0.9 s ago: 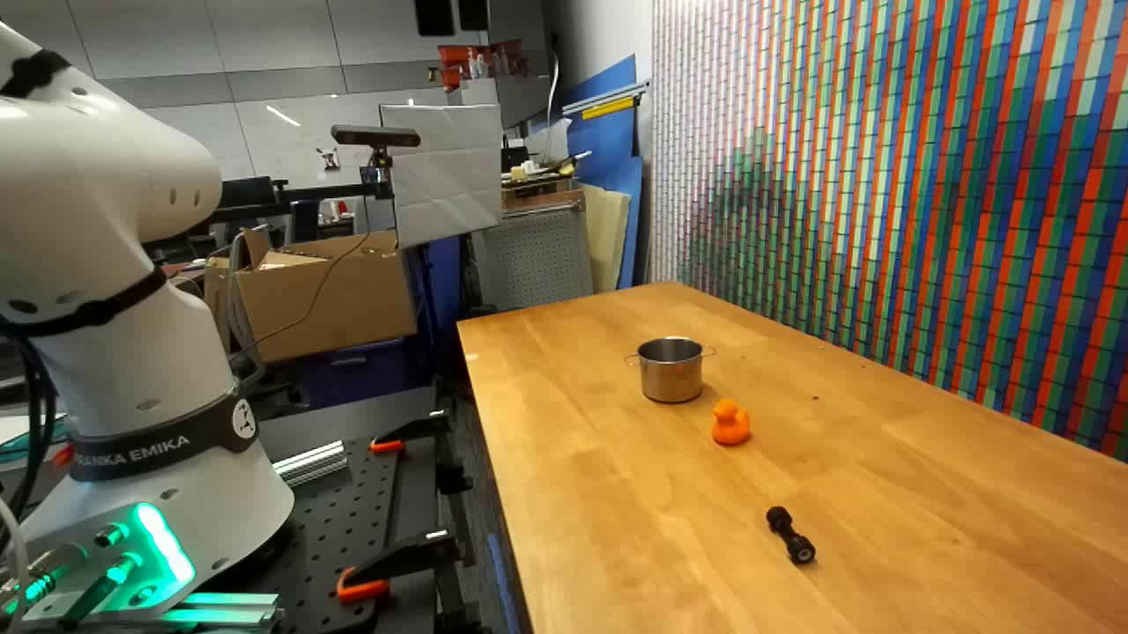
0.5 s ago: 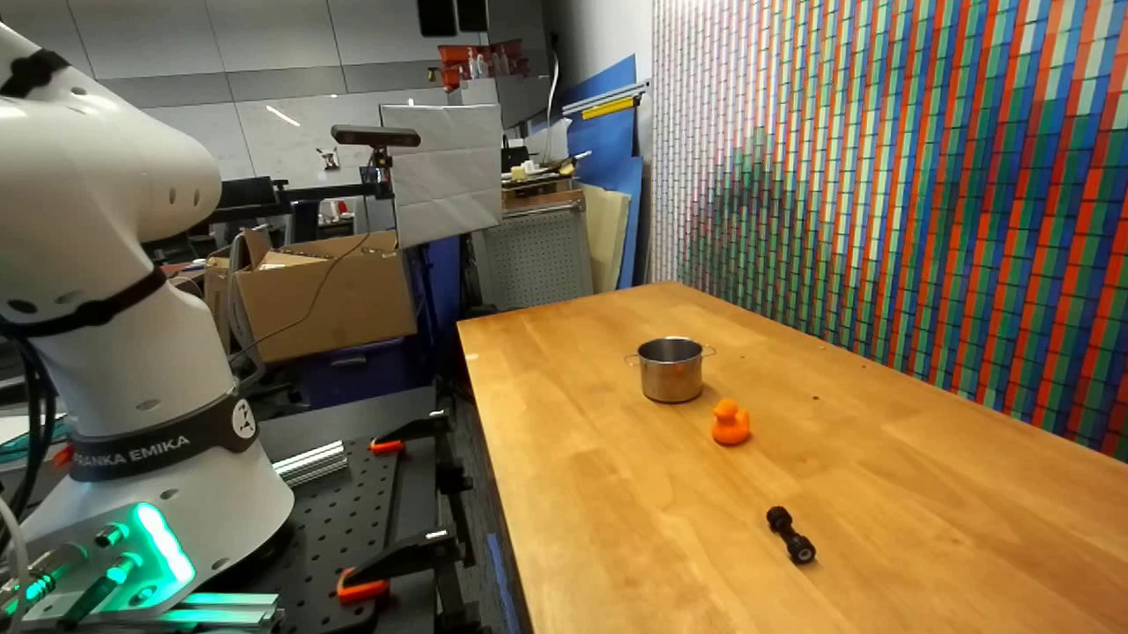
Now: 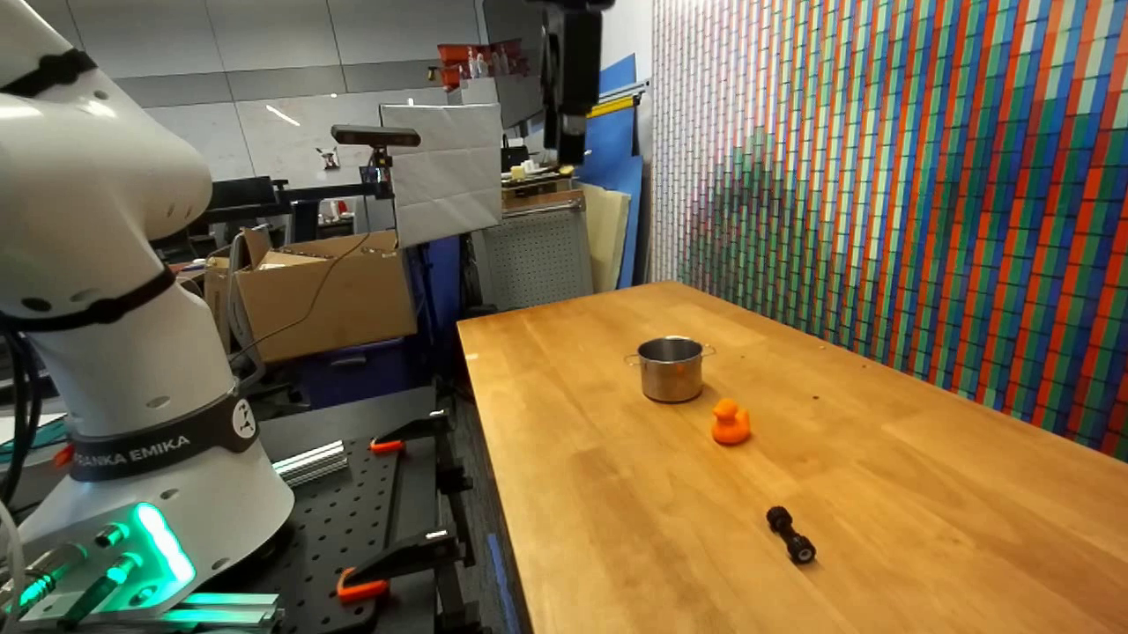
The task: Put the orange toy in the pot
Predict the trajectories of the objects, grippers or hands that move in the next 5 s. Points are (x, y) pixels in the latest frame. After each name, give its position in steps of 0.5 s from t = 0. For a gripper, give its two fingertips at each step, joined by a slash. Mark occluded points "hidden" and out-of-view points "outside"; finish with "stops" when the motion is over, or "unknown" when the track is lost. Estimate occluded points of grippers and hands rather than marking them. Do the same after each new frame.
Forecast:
orange rubber duck: (730, 423) (730, 423) (730, 423) (730, 423) (730, 423) (729, 423) (725, 413) (702, 368) (668, 321) hidden hidden
gripper: (570, 165)/(555, 151) (681, 295)/(643, 277) (729, 365)/(686, 346) (723, 427)/(696, 399) (722, 449)/(698, 420) (734, 444)/(715, 422) (732, 452)/(722, 436) (713, 388)/(703, 374) (660, 343)/(655, 330) (662, 344)/(654, 326) (671, 323)/(657, 299)

